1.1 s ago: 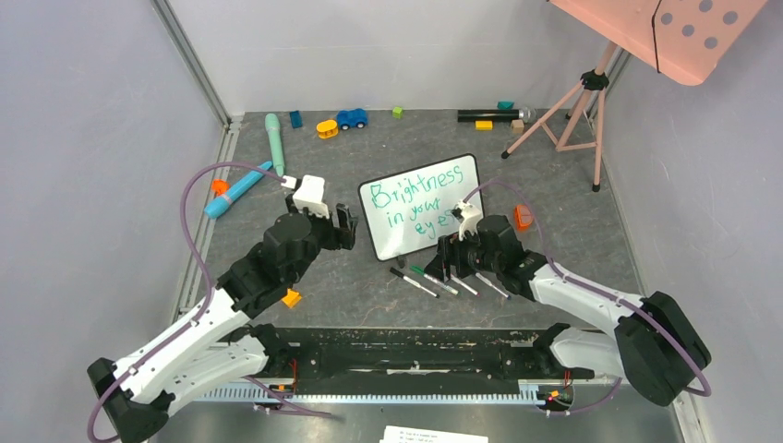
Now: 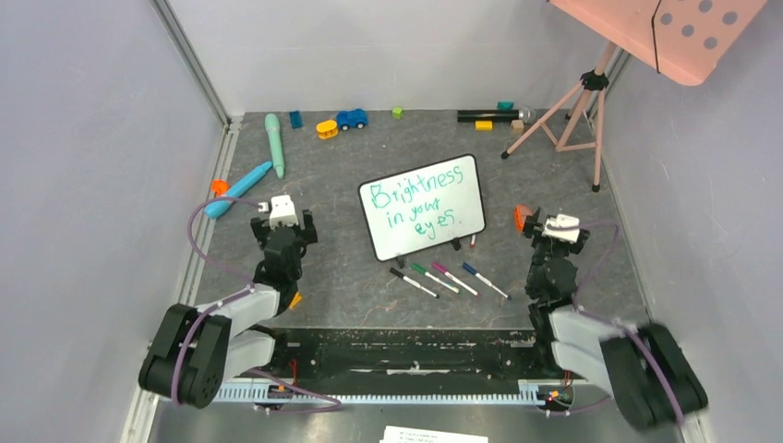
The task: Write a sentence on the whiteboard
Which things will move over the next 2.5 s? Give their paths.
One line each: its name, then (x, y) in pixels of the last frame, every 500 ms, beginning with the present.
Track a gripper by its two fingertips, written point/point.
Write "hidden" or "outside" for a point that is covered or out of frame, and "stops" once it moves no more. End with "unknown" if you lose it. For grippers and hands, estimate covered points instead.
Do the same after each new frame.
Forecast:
robot's left gripper: (270, 223)/(303, 217) (274, 202)/(306, 201) (288, 186)/(315, 190) (278, 204)/(308, 208) (275, 219)/(306, 218) (276, 207)/(307, 206)
robot's right gripper: (539, 207)/(571, 214) (527, 214)/(563, 217) stops

